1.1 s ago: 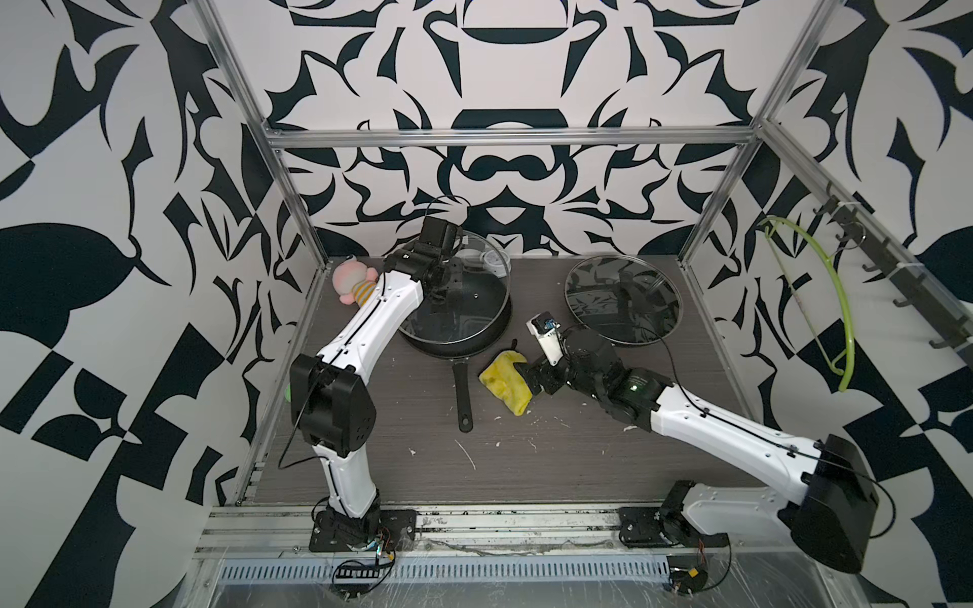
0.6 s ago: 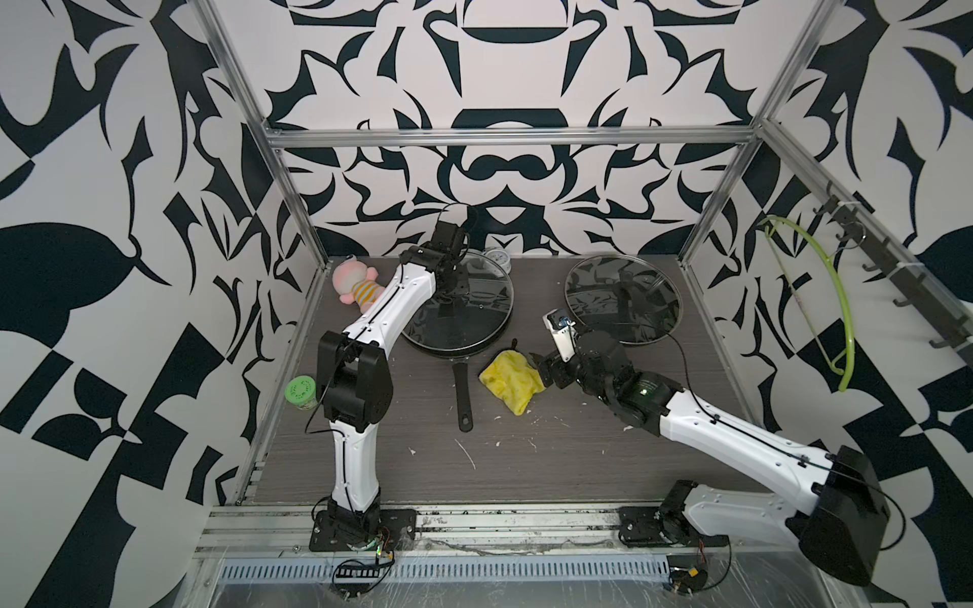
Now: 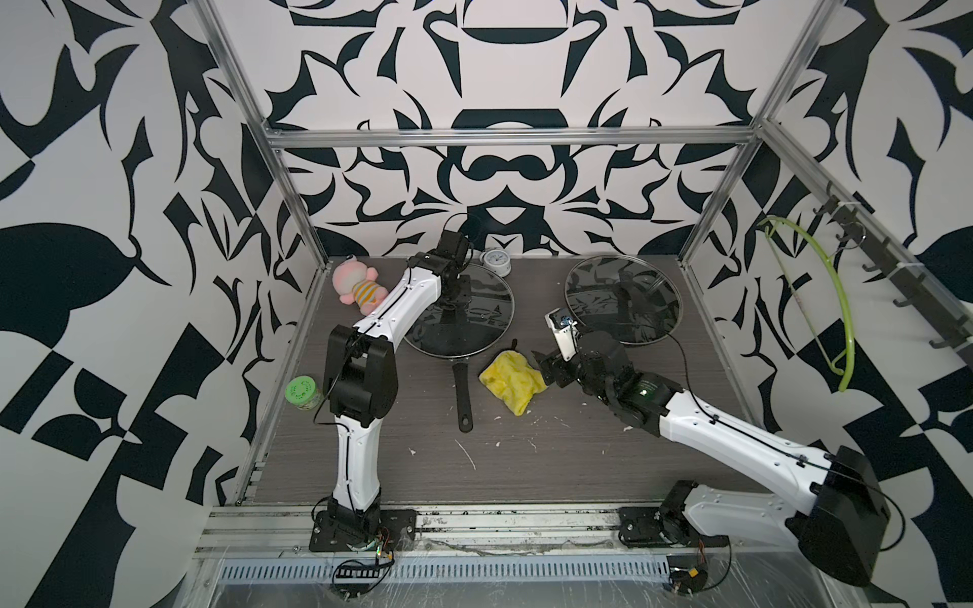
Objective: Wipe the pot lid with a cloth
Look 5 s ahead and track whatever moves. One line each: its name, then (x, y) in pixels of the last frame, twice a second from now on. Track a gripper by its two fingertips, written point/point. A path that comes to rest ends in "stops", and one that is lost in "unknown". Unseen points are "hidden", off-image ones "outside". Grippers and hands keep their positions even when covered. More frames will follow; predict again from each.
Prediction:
left gripper: (448, 307)/(461, 307) (448, 308)/(460, 308) (447, 307)/(459, 307) (447, 307)/(459, 307) (447, 306)/(460, 306) (438, 307)/(454, 307) (419, 314)/(440, 314) (406, 358)/(429, 358) (395, 365)/(415, 360) (386, 357)/(404, 352) (385, 354)/(403, 350)
right gripper: (541, 375)/(532, 353) (542, 375)/(533, 352) (544, 374)/(534, 349) (546, 372)/(537, 348) (546, 372)/(537, 348) (560, 370)/(555, 349) (590, 365)/(595, 351) (614, 371)/(631, 366) (619, 368)/(637, 367) (613, 360)/(632, 360) (613, 355)/(631, 355)

